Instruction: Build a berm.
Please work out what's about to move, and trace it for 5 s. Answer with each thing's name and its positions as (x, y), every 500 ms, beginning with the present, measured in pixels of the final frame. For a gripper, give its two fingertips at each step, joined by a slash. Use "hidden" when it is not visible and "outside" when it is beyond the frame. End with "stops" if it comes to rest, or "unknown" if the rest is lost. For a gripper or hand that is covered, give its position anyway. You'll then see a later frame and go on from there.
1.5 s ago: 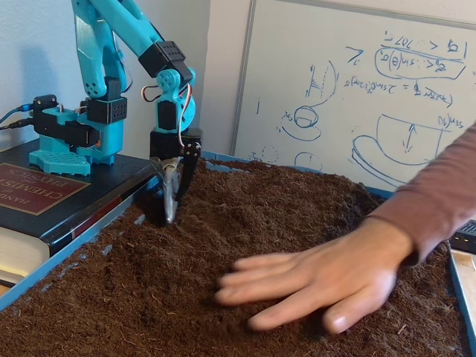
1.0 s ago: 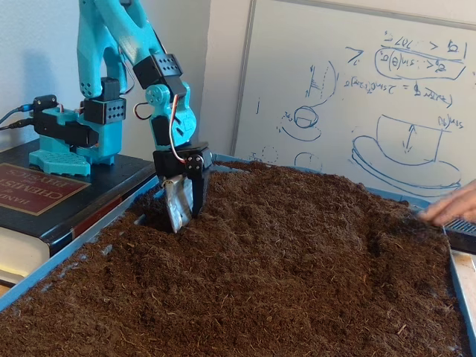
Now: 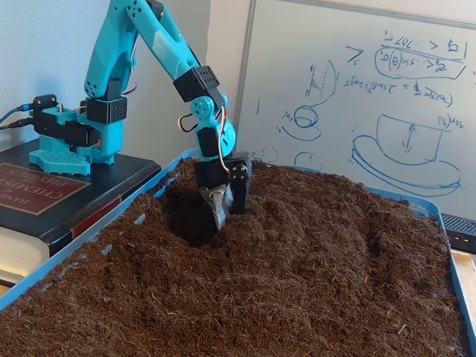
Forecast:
shiny metal scoop blade: (223, 213) (193, 189) (164, 164) (186, 176) (208, 178) (237, 176) (251, 174) (265, 168) (218, 170) (148, 195) (135, 230)
robot gripper: (238, 229)/(228, 227) (203, 201)/(194, 199) (168, 173)/(161, 171) (191, 187)/(184, 186) (216, 189)/(208, 188) (249, 185)/(240, 185) (263, 181)/(254, 181) (274, 173)/(266, 174) (224, 179)/(217, 176) (154, 207)/(147, 203) (144, 246)/(137, 241)

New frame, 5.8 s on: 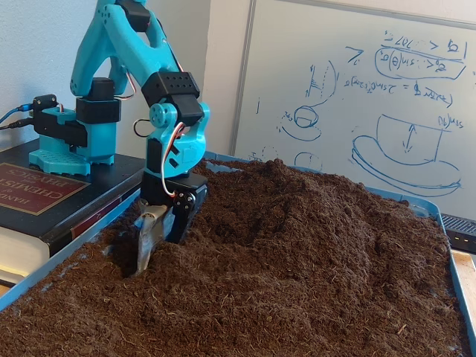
shiny metal scoop blade: (155, 235) (181, 230) (217, 221) (255, 212) (304, 182) (368, 168) (378, 212) (360, 238) (336, 255) (317, 261) (324, 226)
robot gripper: (168, 255)/(159, 249) (195, 249)/(186, 244) (233, 239)/(222, 235) (269, 226)/(259, 223) (316, 191)/(307, 190) (383, 171)/(375, 173) (395, 215)/(387, 217) (376, 244)/(368, 244) (349, 263)/(342, 261) (329, 270)/(322, 268) (335, 235)/(327, 233)

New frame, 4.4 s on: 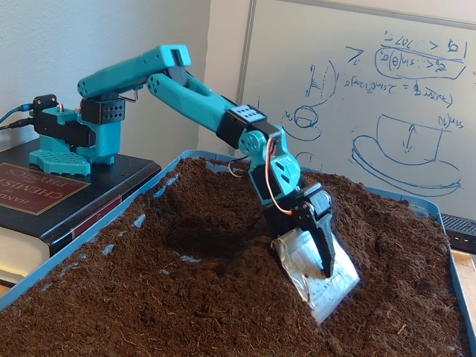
shiny metal scoop blade: (316, 268) (323, 233) (330, 197) (358, 194) (364, 230) (351, 250) (321, 238) (300, 223) (302, 172) (359, 162) (359, 177)
robot gripper: (328, 277)/(321, 274) (334, 242)/(326, 240) (339, 206)/(331, 205) (370, 198)/(362, 199) (376, 231)/(368, 233) (363, 253)/(355, 254) (331, 244)/(323, 243) (309, 234)/(302, 231) (313, 181)/(305, 181) (370, 165)/(363, 167) (370, 179)/(363, 181)

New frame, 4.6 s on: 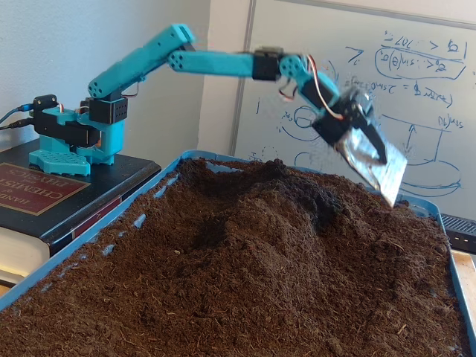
shiny metal scoop blade: (373, 163) (355, 180) (338, 198) (321, 216) (299, 202) (307, 176) (334, 183) (355, 197) (351, 208) (329, 210) (307, 208)
robot gripper: (385, 164)/(377, 167) (366, 183)/(359, 185) (348, 202)/(341, 203) (330, 222)/(323, 222) (307, 213)/(300, 212) (316, 184)/(309, 183) (343, 184)/(336, 186) (363, 195)/(356, 198) (360, 208)/(352, 211) (339, 211)/(331, 213) (317, 209)/(310, 211)

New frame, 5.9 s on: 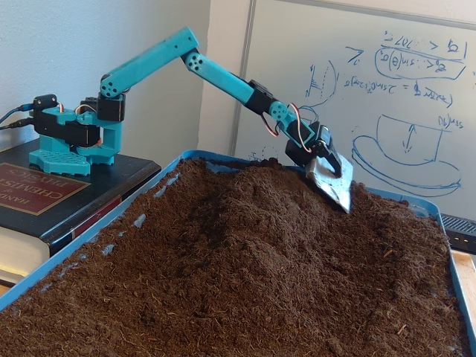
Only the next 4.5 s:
shiny metal scoop blade: (330, 178) (341, 193) (349, 204) (343, 204) (338, 205) (323, 202) (301, 195) (322, 191) (353, 187) (320, 248)
robot gripper: (339, 177)/(332, 181) (350, 192)/(344, 195) (358, 204)/(350, 207) (352, 205)/(345, 208) (347, 207)/(339, 209) (332, 203)/(325, 205) (311, 197)/(304, 198) (332, 192)/(325, 194) (363, 188)/(356, 190) (331, 252)/(324, 252)

